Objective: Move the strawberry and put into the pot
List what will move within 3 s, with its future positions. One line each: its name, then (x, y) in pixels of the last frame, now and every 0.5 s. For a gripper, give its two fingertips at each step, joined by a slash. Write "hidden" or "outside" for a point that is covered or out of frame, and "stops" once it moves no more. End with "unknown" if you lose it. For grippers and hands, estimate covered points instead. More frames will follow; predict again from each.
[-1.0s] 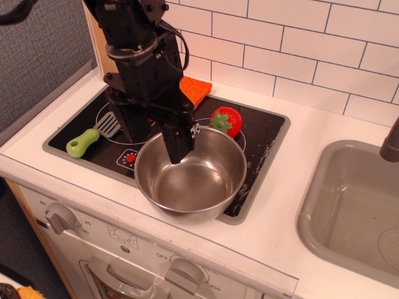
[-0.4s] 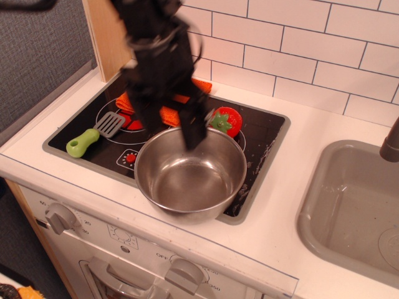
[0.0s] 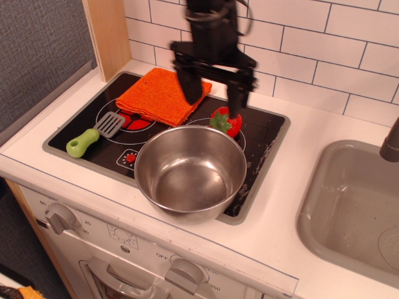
red toy strawberry: (226, 123) (229, 123) (224, 129) (200, 137) (176, 166) (189, 190) (183, 191)
black robot gripper: (193, 103)/(234, 117) (209, 119)/(248, 134) (203, 130)/(241, 145) (181, 138)/(219, 154) (155, 162)/(195, 183) (150, 152)/(191, 172) (144, 143)/(187, 162)

